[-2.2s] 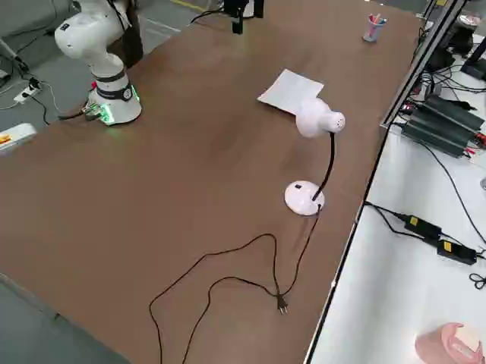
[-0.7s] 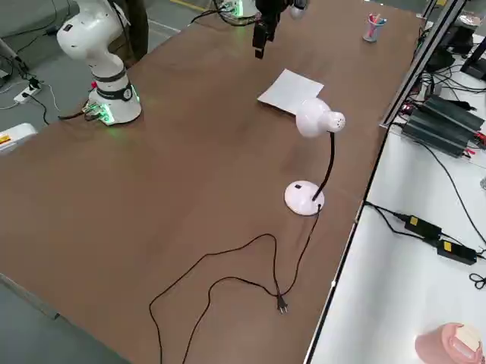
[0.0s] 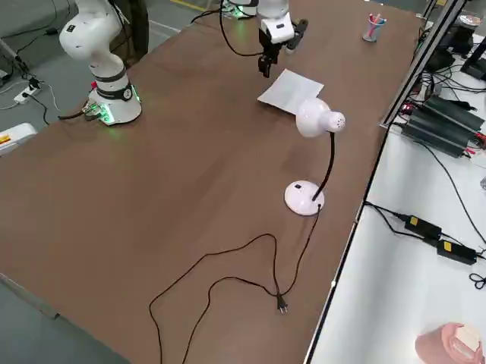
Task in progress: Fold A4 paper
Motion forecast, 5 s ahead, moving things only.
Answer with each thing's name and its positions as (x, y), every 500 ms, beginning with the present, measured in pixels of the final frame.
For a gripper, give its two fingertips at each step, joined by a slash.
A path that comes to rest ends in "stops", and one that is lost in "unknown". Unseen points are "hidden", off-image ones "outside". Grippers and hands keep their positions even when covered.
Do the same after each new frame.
robot's left gripper: outside (331, 29)/(331, 29) (326, 53)/(326, 53) (323, 68)/(323, 68) (322, 78)/(322, 78) (319, 82)/(319, 82) stops
robot's right gripper: (267, 76)/(274, 64) (269, 90)/(272, 86) (268, 101)/(270, 98) (265, 107)/(265, 107) (259, 106)/(259, 105) (259, 106)/(259, 105) (259, 106)/(260, 105) (260, 105)/(260, 104) (266, 102)/(266, 101) (269, 100)/(269, 100) (273, 102)/(273, 102)

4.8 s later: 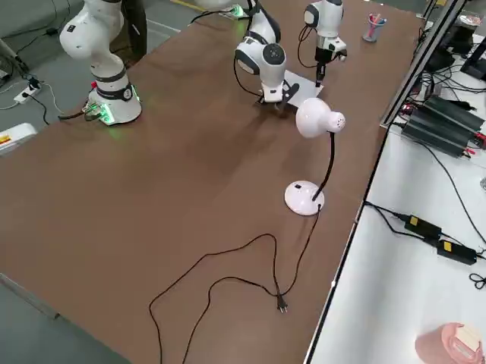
white A4 paper: (292, 91) (293, 89) (294, 86) (296, 84) (298, 81) (300, 79) (299, 81) stops
robot's left gripper: (318, 85)/(318, 85) (318, 85)/(318, 85) (318, 85)/(318, 85) (318, 85)/(318, 85) (319, 85)/(319, 85) (320, 85)/(320, 85) (324, 82)/(324, 82) (332, 71)/(332, 71) (337, 66)/(337, 66) (349, 59)/(347, 54) (356, 52)/(352, 45)
robot's right gripper: (271, 102)/(271, 101) (276, 99)/(277, 99) (282, 89)/(283, 89) (285, 82)/(285, 82) (285, 76)/(285, 76) (282, 82)/(283, 81) (279, 82)/(280, 81) (278, 84)/(278, 84) (282, 84)/(282, 84) (290, 84)/(290, 84) (291, 91)/(291, 90)

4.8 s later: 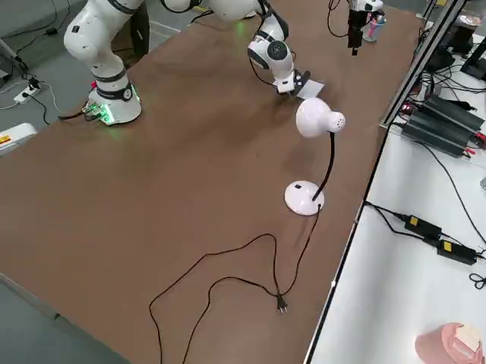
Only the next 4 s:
robot's left gripper: (354, 54)/(350, 47) (361, 49)/(355, 43) (375, 39)/(369, 34) (383, 15)/(381, 11) outside outside outside stops
robot's right gripper: (290, 90)/(290, 90) (294, 90)/(294, 90) (301, 92)/(301, 92) (307, 94)/(307, 93) (312, 96)/(313, 96) (316, 90)/(316, 89) (308, 66)/(312, 56) (287, 65)/(292, 48) (252, 65)/(266, 48)

